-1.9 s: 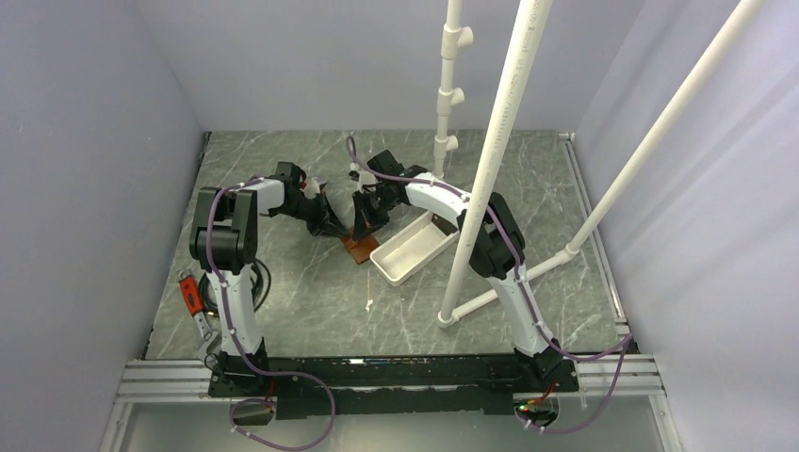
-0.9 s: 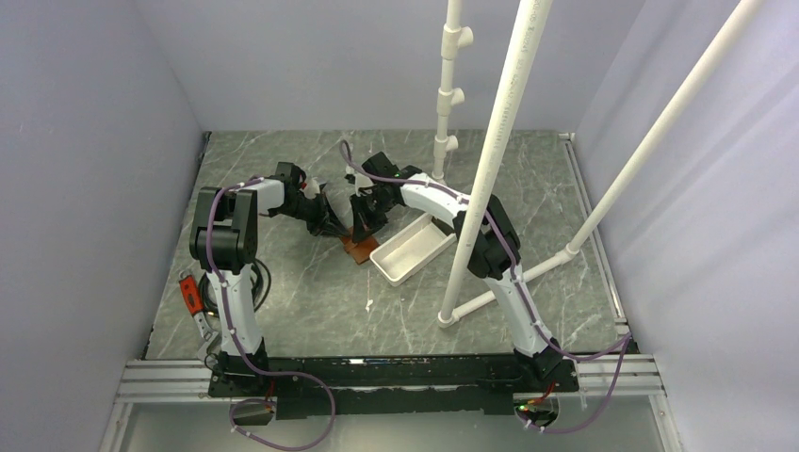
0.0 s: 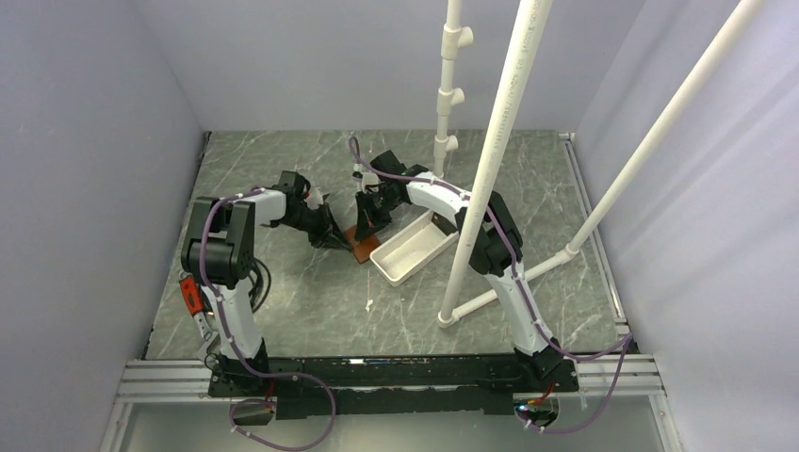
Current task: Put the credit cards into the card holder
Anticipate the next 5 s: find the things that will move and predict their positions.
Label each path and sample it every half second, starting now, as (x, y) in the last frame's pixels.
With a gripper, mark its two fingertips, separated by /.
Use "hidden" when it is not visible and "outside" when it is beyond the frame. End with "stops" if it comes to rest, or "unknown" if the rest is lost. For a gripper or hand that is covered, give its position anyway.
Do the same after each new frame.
robot's left gripper: (351, 247)/(351, 247) (351, 255)/(351, 255) (350, 253)/(350, 253) (349, 246)/(349, 246) (352, 220)/(352, 220) (356, 228)/(356, 228) (356, 228)/(356, 228) (355, 228)/(355, 228) (353, 223)/(353, 223) (367, 230)/(367, 230) (361, 237)/(361, 237)

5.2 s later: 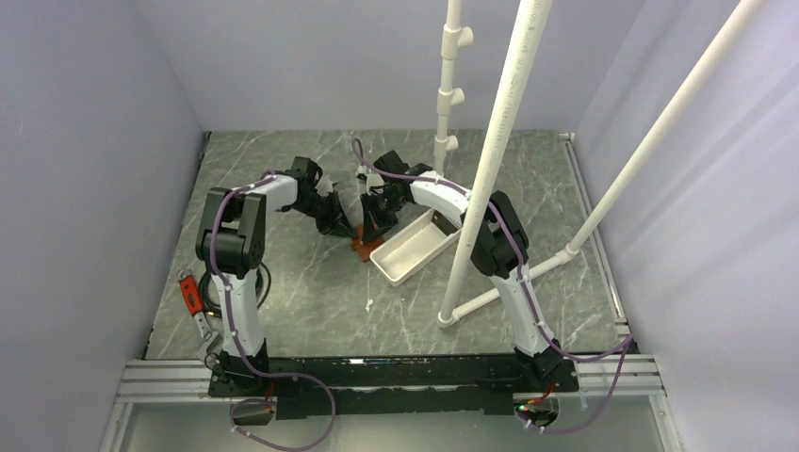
robot's right gripper: (364, 241)/(364, 241) (364, 240)/(364, 240) (364, 238)/(364, 238) (366, 237)/(366, 237) (368, 239)/(368, 239) (368, 239)/(368, 239) (368, 239)/(368, 239) (368, 239)/(368, 239) (367, 240)/(367, 240) (367, 240)/(367, 240) (363, 217)/(376, 216)

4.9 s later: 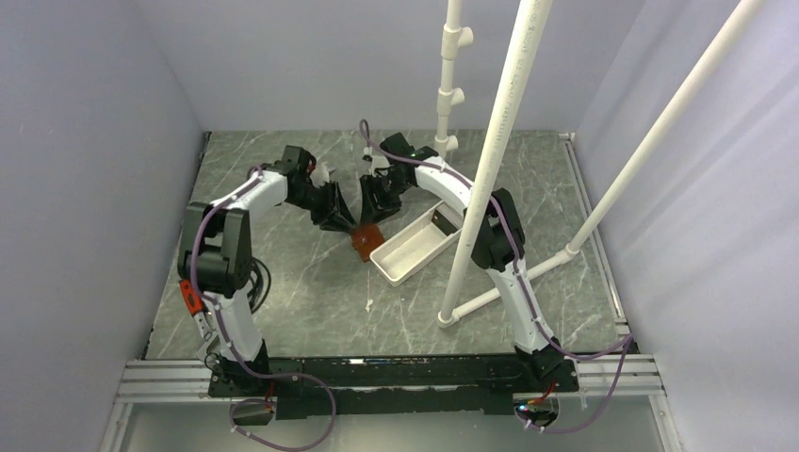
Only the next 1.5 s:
brown leather card holder: (368, 241) (367, 240) (368, 236) (280, 186)
robot's left gripper: (352, 231)/(358, 226) (347, 240)/(355, 233) (355, 224)/(355, 224) (262, 173)/(262, 173)
robot's right gripper: (362, 223)/(372, 222) (381, 215)/(396, 213) (394, 222)/(409, 221) (437, 194)/(453, 196)

